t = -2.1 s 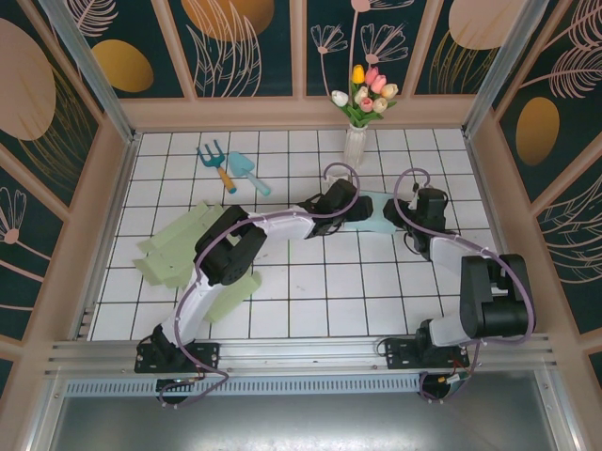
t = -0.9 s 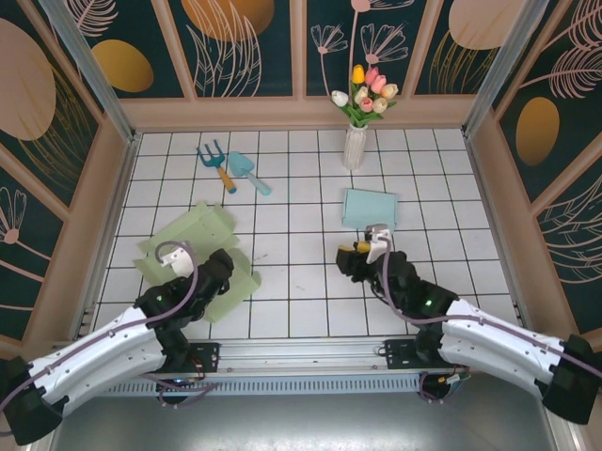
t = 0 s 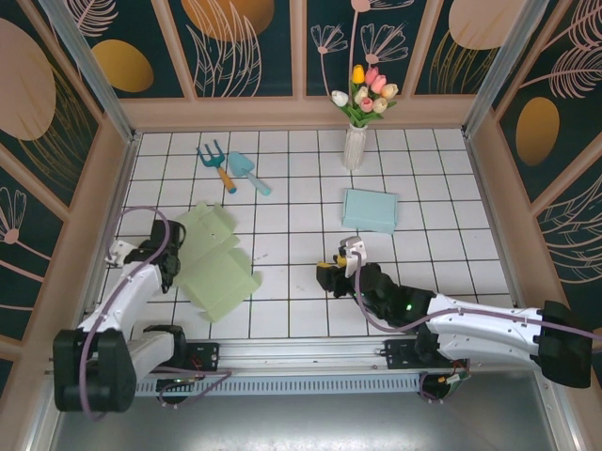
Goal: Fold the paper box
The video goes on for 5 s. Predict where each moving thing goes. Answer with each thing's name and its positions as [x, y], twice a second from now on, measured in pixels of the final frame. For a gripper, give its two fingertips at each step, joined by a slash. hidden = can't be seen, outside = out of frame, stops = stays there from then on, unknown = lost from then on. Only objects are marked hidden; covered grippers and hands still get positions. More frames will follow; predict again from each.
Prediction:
light green paper box: [201, 261] [215, 255] [229, 248] [247, 245] [280, 257] [298, 255] [294, 262] stops
robot's left gripper: [130, 285]/[145, 257] [138, 273]/[152, 252] [157, 256]/[158, 255] [190, 231]/[191, 231] [237, 230]/[237, 229] [262, 218]/[263, 218] [258, 229]/[259, 229] [252, 225]/[253, 226] [252, 225]/[253, 226] [253, 225]/[253, 226] [239, 211]/[250, 217]
robot's right gripper: [319, 264]/[335, 257] [319, 265]/[334, 258] [319, 264]/[335, 259] [327, 258]/[344, 253] [343, 251]/[360, 248] [330, 244]/[351, 234] [317, 219]/[326, 196] [337, 234]/[339, 213] [333, 236]/[334, 219] [326, 232]/[326, 221] [329, 223]/[329, 222]

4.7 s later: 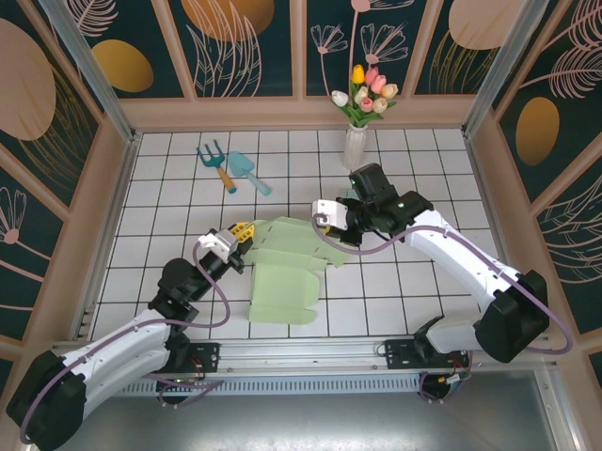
light green paper box: [291, 264] [296, 260] [301, 257] [305, 255] [306, 259] [313, 266] [315, 265] [314, 263] [314, 262] [314, 261] [312, 270]
robot's left gripper: [253, 225]/[253, 226] [229, 184]/[237, 186] [263, 201]/[267, 200] [286, 213]/[288, 213] [288, 207]/[294, 207] [271, 239]/[281, 240] [272, 252]/[281, 252] [274, 255]/[282, 254] [307, 251]/[313, 251] [253, 237]/[264, 239] [231, 250]/[243, 251]
robot's right gripper: [325, 229]/[325, 229] [332, 217]/[332, 216] [333, 220]/[333, 219] [335, 221]/[335, 220] [337, 226]/[337, 225] [341, 228]/[341, 228] [337, 222]/[337, 222] [338, 223]/[338, 223] [339, 229]/[339, 228] [338, 222]/[339, 221] [330, 230]/[330, 229]

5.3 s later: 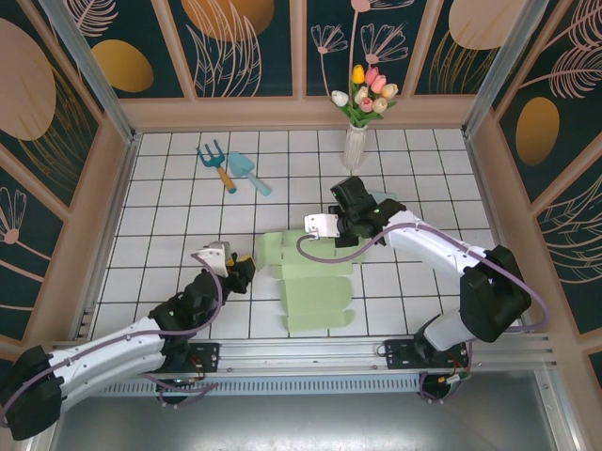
robot's left gripper: [236, 254]/[250, 256] [224, 245]/[237, 244] [243, 240]/[253, 240] [260, 240]/[268, 242] [233, 246]/[244, 246] [247, 258]/[257, 259] [262, 264]/[271, 268] [264, 262]/[277, 268] [268, 259]/[282, 265] [268, 255]/[282, 260] [277, 258]/[289, 262]

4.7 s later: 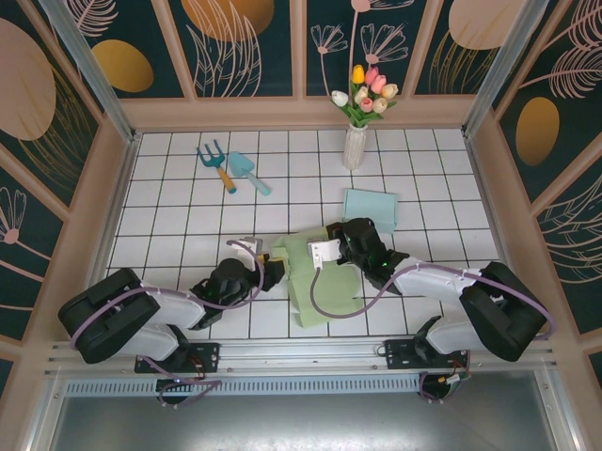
robot's left gripper: [269, 256]/[283, 260] [284, 261]/[295, 265] [281, 259]/[292, 264] [239, 249]/[254, 251] [225, 255]/[242, 255] [246, 255]/[264, 261] [240, 253]/[258, 256] [230, 257]/[250, 258] [252, 260]/[271, 266] [262, 260]/[279, 267] [269, 258]/[286, 265]

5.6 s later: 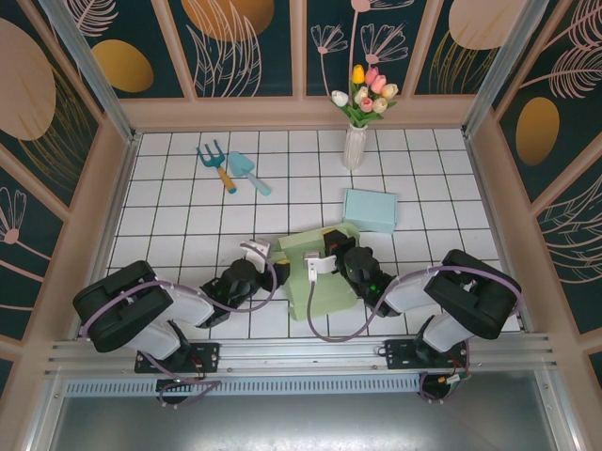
robot's left gripper: [271, 254]/[288, 261] [280, 251]/[295, 257] [284, 259]/[297, 268] [269, 258]/[287, 270] [247, 252]/[262, 256] [262, 265]/[275, 272] [261, 254]/[274, 260] [253, 253]/[267, 257] [265, 270]/[277, 276] [274, 273]/[285, 280] [276, 273]/[287, 279]

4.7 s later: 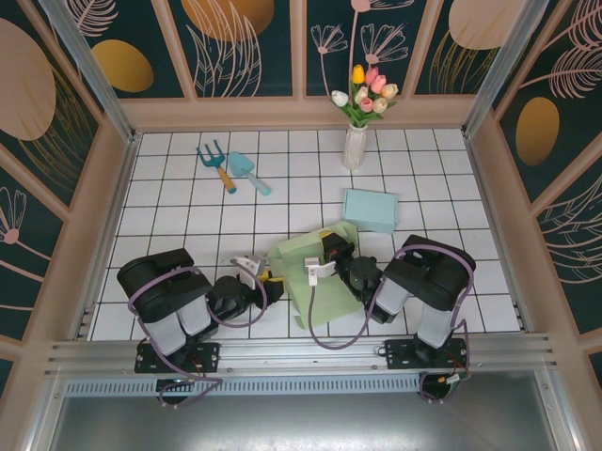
light green paper box: [318, 271] [319, 271] [321, 269] [318, 267] [316, 266] [308, 263] [304, 261] stops
robot's left gripper: [274, 273]/[285, 280] [278, 272]/[289, 278] [280, 267]/[290, 272] [278, 260]/[289, 263] [277, 254]/[286, 256] [272, 245]/[274, 244] [266, 241]/[270, 241] [261, 242]/[272, 241] [262, 241]/[281, 243] [269, 241]/[274, 242] [270, 240]/[272, 241]
robot's right gripper: [323, 233]/[323, 233] [323, 233]/[323, 233] [324, 232]/[324, 232] [323, 233]/[323, 232] [323, 232]/[323, 232] [320, 233]/[320, 232] [317, 232]/[317, 232] [317, 233]/[317, 233] [317, 233]/[317, 232] [316, 233]/[317, 231] [313, 247]/[316, 236]

